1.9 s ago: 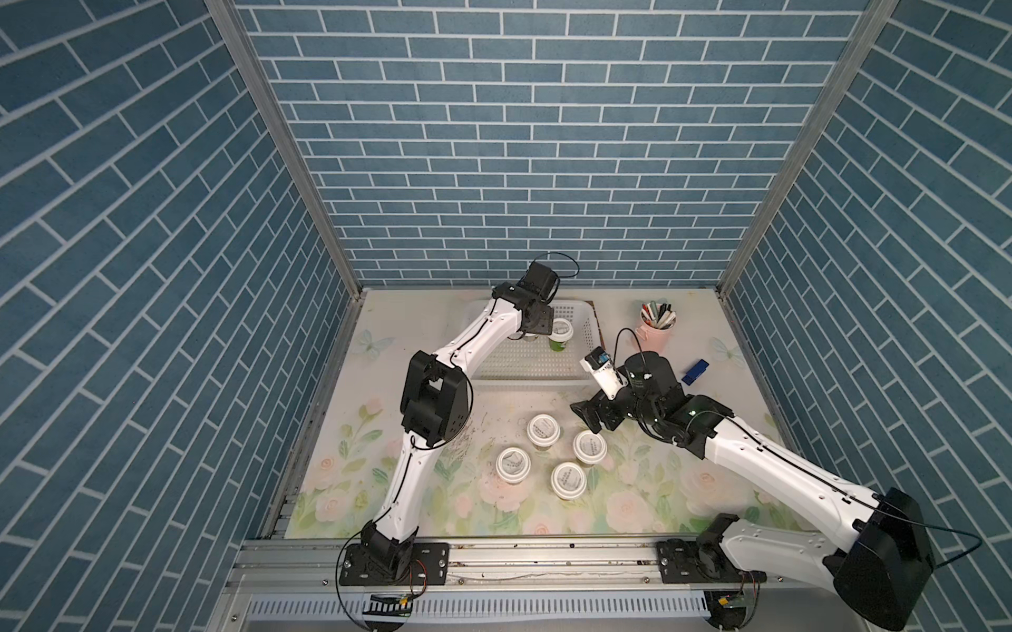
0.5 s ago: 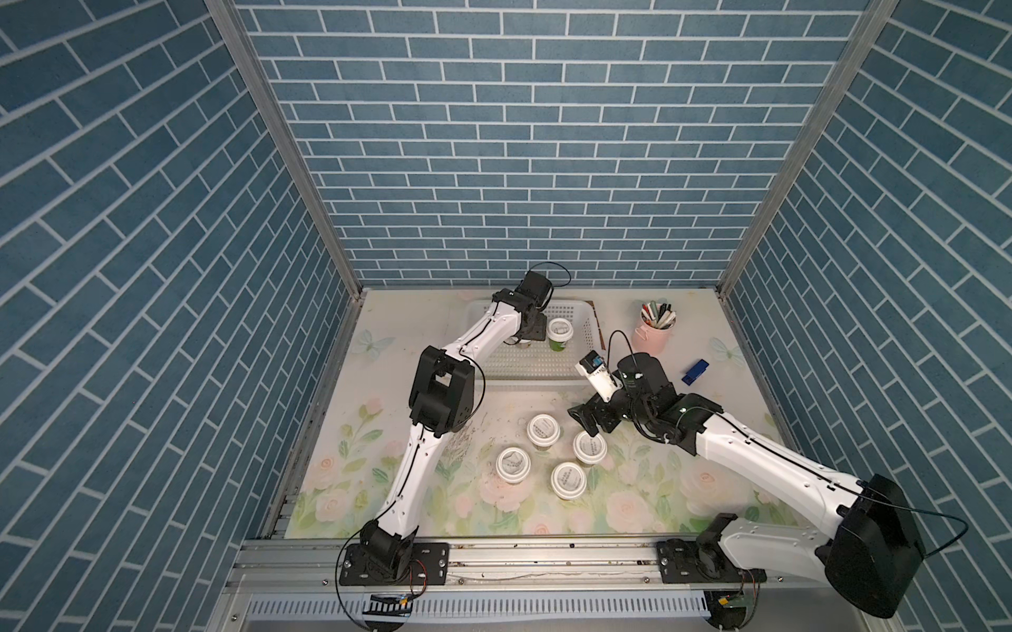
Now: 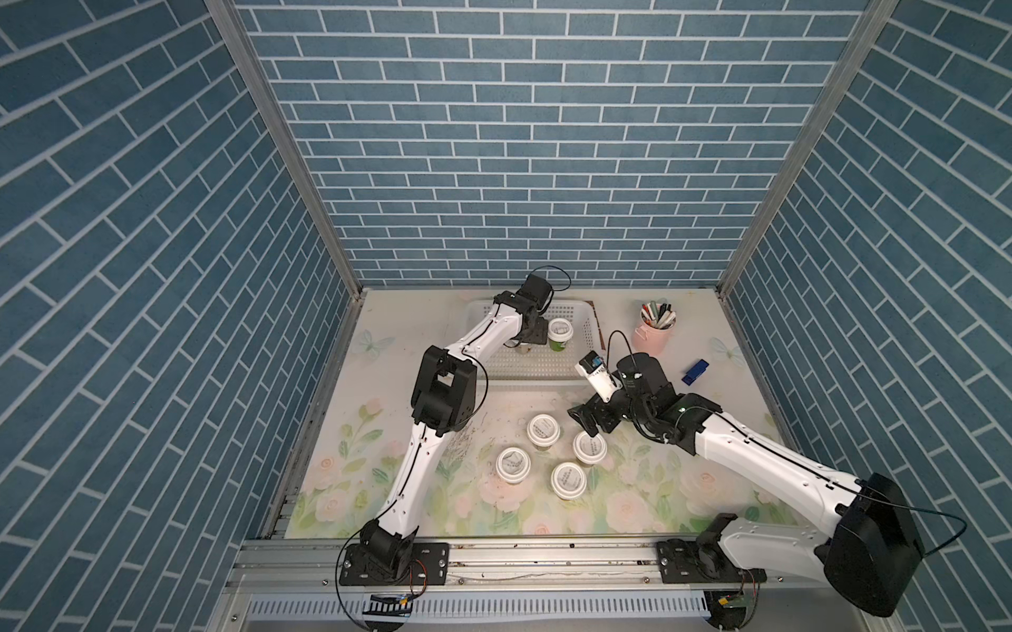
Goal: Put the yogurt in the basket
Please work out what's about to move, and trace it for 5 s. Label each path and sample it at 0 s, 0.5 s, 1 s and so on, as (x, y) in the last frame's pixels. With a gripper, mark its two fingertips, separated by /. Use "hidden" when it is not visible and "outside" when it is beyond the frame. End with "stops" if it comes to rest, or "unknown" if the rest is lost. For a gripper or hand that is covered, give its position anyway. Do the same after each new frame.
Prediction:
robot's left gripper: (508, 333)/(537, 336) (507, 333)/(537, 336) (508, 306)/(542, 307) (512, 295)/(551, 299) (497, 356)/(540, 363) (496, 430)/(541, 437) (488, 455)/(532, 459) (492, 463)/(535, 468) stops

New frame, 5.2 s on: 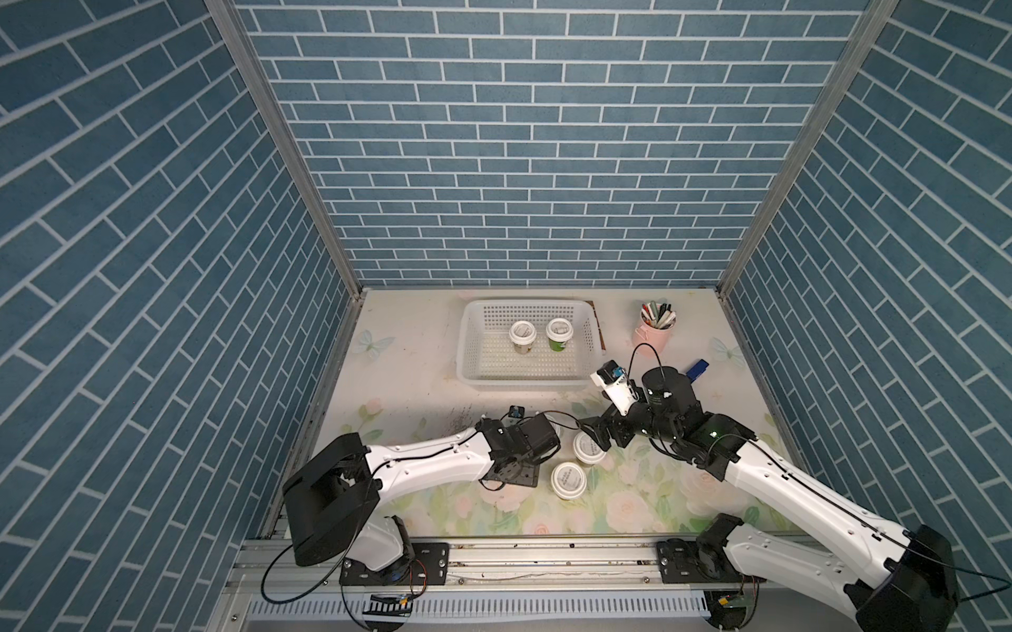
robot's left gripper: (497, 467)/(529, 472) (503, 450)/(536, 455) (497, 432)/(532, 438) (482, 391)/(517, 397) (477, 345)/(508, 348) (481, 322)/(508, 324) (479, 328)/(506, 329) (482, 334)/(507, 335) stops

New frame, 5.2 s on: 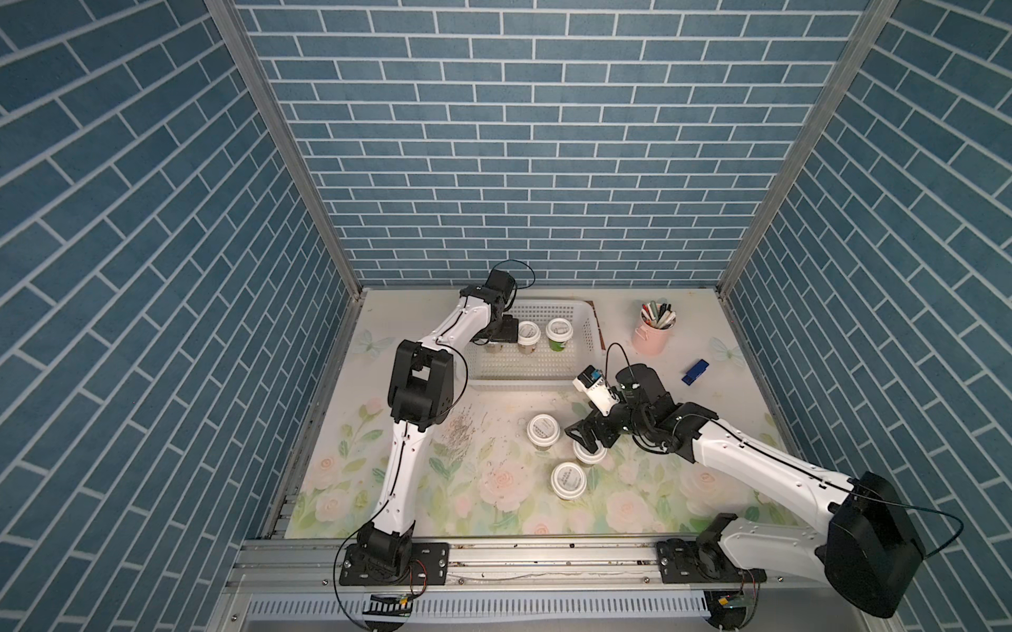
robot's left gripper: (478, 337)/(509, 337) (476, 323)/(511, 323) (481, 299)/(519, 299) (511, 347)/(553, 355) (518, 403)/(560, 412) (525, 418)/(566, 429) (523, 423)/(562, 437) (523, 421)/(561, 435) stops
robot's right gripper: (566, 432)/(589, 406) (566, 432)/(589, 406) (567, 430)/(590, 404) (581, 420)/(611, 398) (605, 408)/(639, 396) (607, 413)/(640, 400) stops

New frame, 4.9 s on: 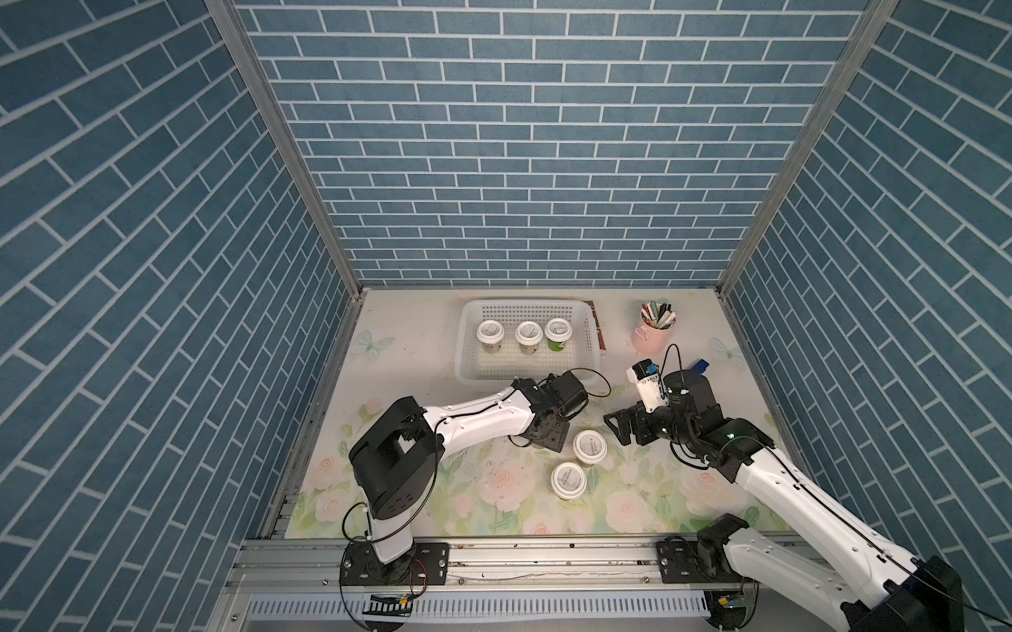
robot's left gripper: (524, 427)/(554, 438) (526, 407)/(558, 418) (518, 373)/(551, 383) (486, 341)/(518, 349) (481, 345)/(511, 351) (476, 363)/(505, 368) (477, 364)/(506, 369) (477, 365)/(506, 370) (477, 365)/(507, 371) (477, 360)/(508, 366) (479, 333)/(513, 338)

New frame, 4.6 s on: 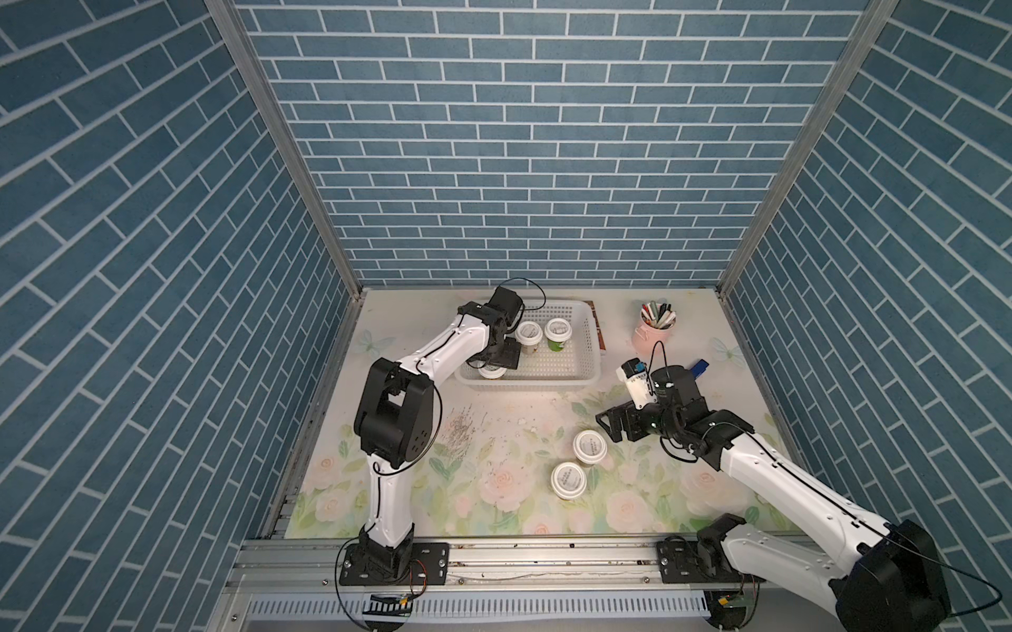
robot's left gripper: (477, 357)/(509, 362) (479, 326)/(515, 331) (473, 317)/(518, 323) (466, 351)/(509, 361) (462, 361)/(504, 374) stops
robot's right gripper: (597, 418)/(629, 405) (598, 418)/(629, 405) (582, 420)/(616, 404) (564, 433)/(601, 418) (570, 444)/(608, 433) (568, 451)/(605, 441) (571, 451)/(600, 443) (572, 450)/(600, 442) (564, 426)/(593, 419) (548, 384)/(578, 375) (534, 353)/(561, 343)

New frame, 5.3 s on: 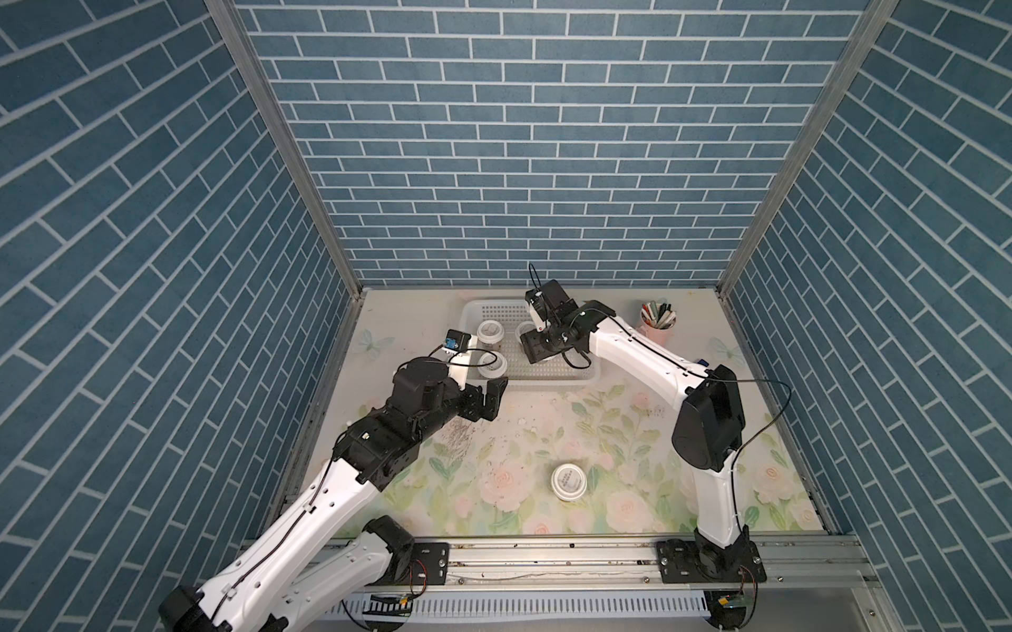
robot's left gripper: (466, 366)/(507, 380) (467, 367)/(508, 381) (466, 367)/(508, 381) (465, 367)/(507, 381) (466, 367)/(507, 381) (466, 367)/(507, 381) (467, 368)/(508, 382) (466, 367)/(507, 385) (471, 376)/(509, 402) (474, 383)/(509, 415) (474, 383)/(509, 416)
robot's right gripper: (525, 350)/(551, 340) (515, 357)/(539, 347) (515, 368)/(538, 357) (513, 372)/(536, 361) (512, 372)/(536, 361) (510, 367)/(537, 354) (514, 349)/(544, 336) (530, 393)/(562, 374) (537, 460)/(571, 437) (544, 479)/(578, 458) (545, 495)/(580, 475)

